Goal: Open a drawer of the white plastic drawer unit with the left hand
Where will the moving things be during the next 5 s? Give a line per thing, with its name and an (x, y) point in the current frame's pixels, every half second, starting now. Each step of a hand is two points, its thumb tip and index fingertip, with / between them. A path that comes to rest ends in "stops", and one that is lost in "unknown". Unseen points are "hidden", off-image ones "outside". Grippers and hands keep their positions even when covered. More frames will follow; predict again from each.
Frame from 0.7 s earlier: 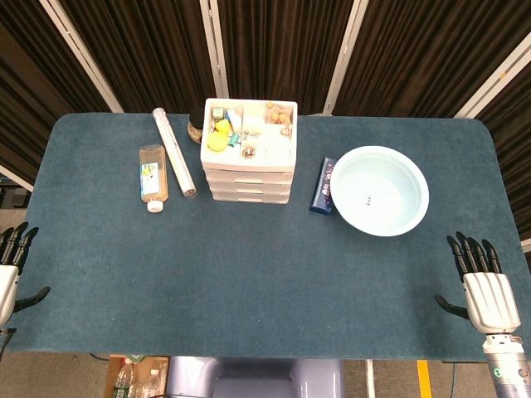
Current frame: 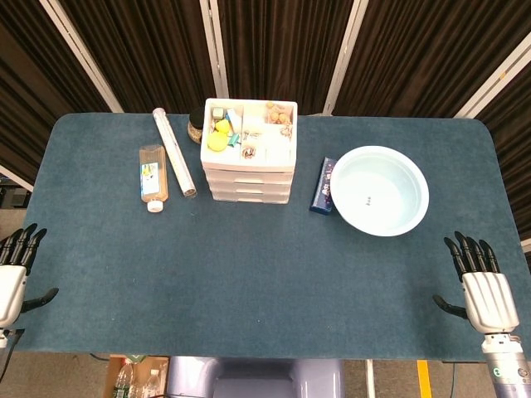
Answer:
clear plastic drawer: (249, 176) (249, 176) (249, 176) (249, 176) (249, 176) (249, 176) (249, 176) (249, 176) (249, 176) (254, 176) (261, 180)
left robot hand: (57, 289)/(46, 229) (76, 256)/(78, 224) (135, 224)/(142, 207) (193, 210)/(201, 197) (226, 204)/(234, 191) (248, 200)/(255, 186) (258, 204)/(265, 189) (258, 199)/(264, 184) (257, 196)/(263, 182) (262, 194)/(268, 180) (269, 199)/(275, 184)

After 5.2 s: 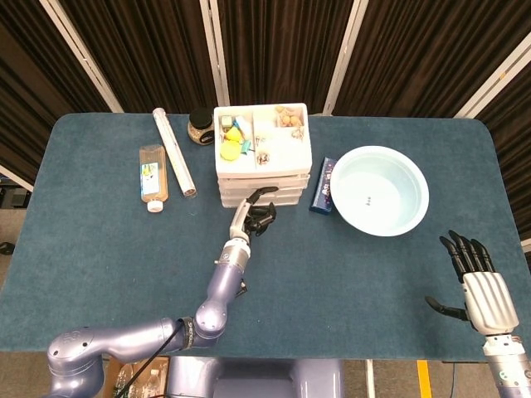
clear plastic drawer: (264, 182) (268, 189) (263, 193) (262, 194) (262, 194) (262, 194) (262, 194) (262, 194) (266, 199) (268, 203) (268, 203)
left robot hand: (272, 203)/(278, 188) (276, 213)/(283, 198) (268, 223)/(277, 208) (268, 236)/(278, 223) (261, 237)/(273, 222) (249, 217)/(261, 196) (240, 210)/(250, 188) (240, 213)/(249, 198) (247, 226)/(256, 213) (252, 235)/(262, 217) (246, 239)/(254, 191)

